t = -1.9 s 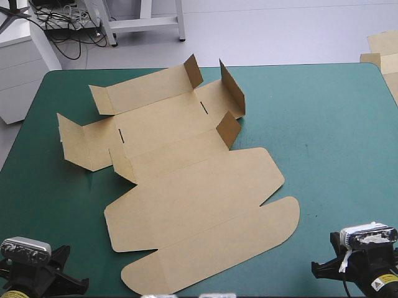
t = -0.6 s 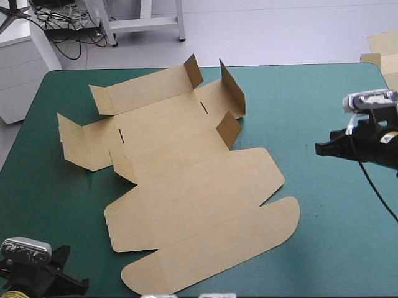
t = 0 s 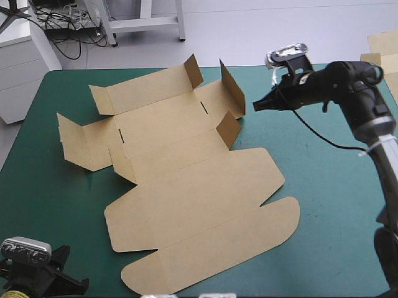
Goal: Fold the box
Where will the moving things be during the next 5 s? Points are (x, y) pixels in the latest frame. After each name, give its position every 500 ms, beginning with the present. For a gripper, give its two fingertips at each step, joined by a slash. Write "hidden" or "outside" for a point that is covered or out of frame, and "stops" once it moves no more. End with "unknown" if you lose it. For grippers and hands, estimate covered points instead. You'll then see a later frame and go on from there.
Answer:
brown cardboard box: (185, 178) (185, 178) (185, 178) (185, 178) (186, 178) (190, 178) (186, 191) (183, 204) (180, 200) (176, 191) (176, 191)
right gripper: (274, 104)/(298, 98) (243, 115)/(262, 111) (232, 131)/(245, 127) (225, 132)/(237, 130) (228, 133)/(233, 131) (228, 132)/(232, 130) (208, 139)/(210, 136) (189, 146)/(189, 143) (184, 142)/(184, 138) (182, 135)/(182, 132) (180, 138)/(182, 130)

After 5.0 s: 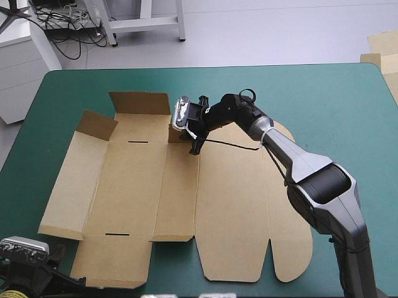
left gripper: (29, 243)/(63, 246) (29, 243)/(63, 246) (29, 243)/(63, 246) (29, 243)/(63, 246) (29, 243)/(63, 246) (29, 243)/(63, 246) (38, 222)/(74, 225) (63, 162)/(94, 166) (31, 140)/(61, 145) (4, 152)/(26, 157) (7, 153)/(26, 160)
right gripper: (180, 138)/(182, 130) (181, 139)/(185, 125) (259, 94)/(274, 79) (327, 77)/(351, 60) (359, 105)/(391, 92) (397, 175)/(397, 171) (359, 224)/(391, 223) (358, 229)/(392, 228) (358, 229)/(392, 229) (358, 228)/(392, 227) (358, 226)/(392, 225)

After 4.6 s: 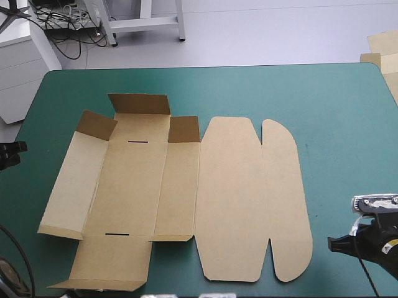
brown cardboard box: (176, 191) (176, 191) (176, 191) (177, 191) (177, 191) (178, 191) (178, 191) (177, 191) (176, 190) (189, 185) (213, 179)
left gripper: (0, 156)/(19, 161) (10, 152)/(28, 160) (19, 148)/(39, 159) (37, 166)/(56, 175) (55, 185)/(73, 191) (69, 198)/(85, 202) (72, 196)/(82, 199) (75, 193)/(81, 194) (78, 182)/(81, 184) (115, 124)/(118, 127) (167, 111)/(169, 114)

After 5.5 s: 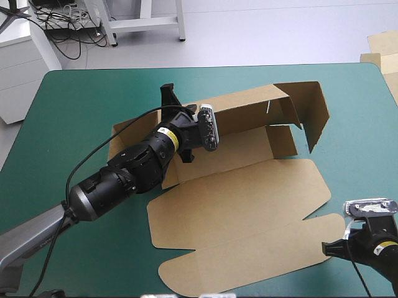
brown cardboard box: (226, 184) (231, 184) (237, 185) (241, 187) stops
left gripper: (185, 112)/(187, 116) (195, 113)/(196, 117) (209, 113)/(210, 118) (214, 118)/(215, 122) stops
right gripper: (351, 231)/(385, 229) (350, 230)/(385, 228) (348, 226)/(382, 224) (338, 216)/(372, 213) (326, 212)/(359, 209) (314, 211)/(348, 208) (334, 154)/(365, 151) (335, 92)/(341, 69) (317, 75)/(319, 55) (309, 84)/(310, 69) (302, 93)/(301, 83)

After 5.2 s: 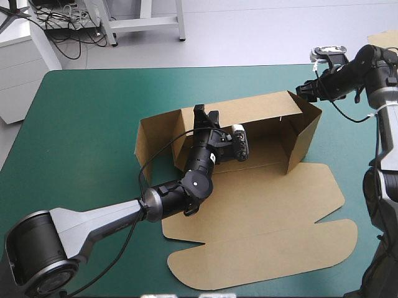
left gripper: (213, 116)/(215, 121) (213, 117)/(215, 121) (213, 117)/(215, 121) (213, 117)/(214, 121) (212, 117)/(214, 121) (213, 117)/(214, 121) (213, 117)/(215, 121) (213, 117)/(215, 121) (216, 117)/(217, 121) (219, 116)/(219, 126) (220, 115)/(218, 134)
right gripper: (299, 96)/(297, 89) (296, 104)/(294, 98) (298, 124)/(297, 119) (299, 139)/(298, 134) (298, 145)/(295, 140) (290, 146)/(288, 140) (280, 137)/(278, 131) (279, 133)/(287, 132) (283, 127)/(297, 127) (283, 122)/(296, 122) (278, 120)/(288, 119)

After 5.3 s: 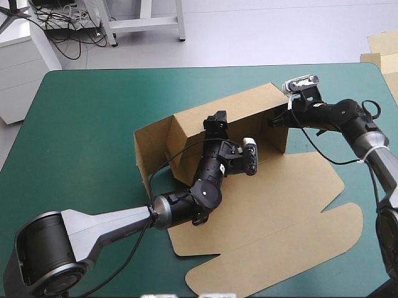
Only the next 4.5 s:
brown cardboard box: (244, 189) (240, 188) (248, 205) (246, 209) (241, 205) (236, 201) stops
left gripper: (221, 114)/(218, 138) (222, 105)/(219, 150) (143, 72)/(168, 118) (34, 116)/(66, 122) (35, 125)/(65, 131) (35, 135)/(64, 140) (36, 136)/(65, 141) (37, 138)/(65, 143) stops
right gripper: (275, 118)/(284, 117) (277, 119)/(285, 118) (284, 129)/(290, 128) (280, 130)/(286, 129) (273, 126)/(280, 124) (267, 121)/(273, 119) (271, 122)/(280, 120) (276, 122)/(287, 120) (271, 135)/(286, 131) (266, 146)/(284, 139)

